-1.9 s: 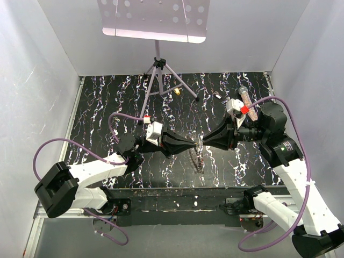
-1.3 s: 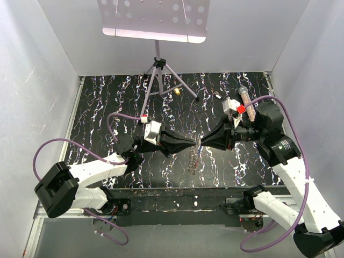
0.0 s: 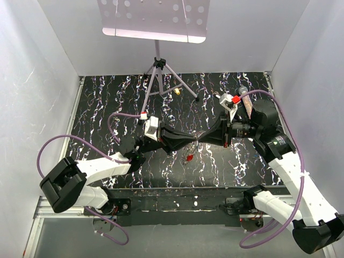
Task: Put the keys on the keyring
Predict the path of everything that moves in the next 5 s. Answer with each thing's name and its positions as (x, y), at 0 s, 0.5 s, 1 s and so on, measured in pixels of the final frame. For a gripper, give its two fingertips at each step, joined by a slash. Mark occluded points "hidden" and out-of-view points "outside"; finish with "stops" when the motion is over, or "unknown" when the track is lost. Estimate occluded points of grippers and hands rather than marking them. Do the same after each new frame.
large metal keyring disc: (189, 152) (191, 152) (192, 149) (192, 146) (190, 144) (190, 144) (191, 144) (193, 145) (195, 147) (195, 148) (192, 153)
key with red tag: (189, 157) (193, 157) (195, 155) (194, 154) (188, 153) (189, 152) (191, 151) (196, 151) (202, 148) (204, 148) (197, 157)
robot's left gripper: (196, 137)/(196, 138) (195, 135)/(195, 136) (194, 133)/(194, 134) (194, 132)/(194, 133) (195, 131)/(195, 132) (195, 129)/(195, 130) (196, 129)/(196, 130) (198, 130)/(198, 131) (197, 132)/(197, 133) (196, 134)/(196, 135) (195, 139)/(195, 140)
robot's right gripper: (198, 139)/(198, 139) (198, 138)/(198, 138) (197, 136)/(197, 136) (197, 136)/(197, 136) (196, 135)/(196, 135) (196, 134)/(196, 134) (198, 132)/(198, 132) (199, 131)/(199, 131) (199, 133)/(199, 133) (200, 134)/(200, 134) (200, 136)/(200, 136)

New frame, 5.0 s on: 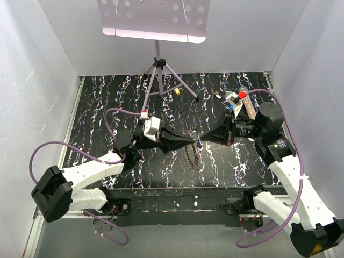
large metal keyring disc: (191, 153) (190, 147) (175, 137) (153, 124) (128, 112) (109, 102) (113, 106) (112, 109) stops
key with red tag: (197, 158) (191, 151) hidden hidden hidden (111, 98) (118, 103) (124, 105) (129, 105) stops
key with blue tag: (199, 143) (196, 136) (174, 130) (148, 121) (127, 109) (109, 100) (111, 105) (111, 110) (111, 113) hidden hidden
robot's left gripper: (195, 139)/(195, 141) (194, 132)/(194, 133) (186, 137)/(187, 137) (148, 112)/(149, 112) (111, 93)/(112, 93) (107, 93)/(108, 93) (110, 103)/(111, 102) (100, 107)/(116, 101) (113, 105)/(127, 100) (116, 113)/(129, 111) (120, 117)/(131, 115)
robot's right gripper: (200, 136)/(200, 136) (213, 138)/(216, 130) (222, 145)/(229, 135) (223, 152)/(231, 143) (223, 149)/(231, 141) (225, 147)/(232, 139) (225, 147)/(232, 139) (226, 144)/(233, 136) (233, 130)/(244, 125) (236, 126)/(249, 122) (240, 118)/(252, 118)

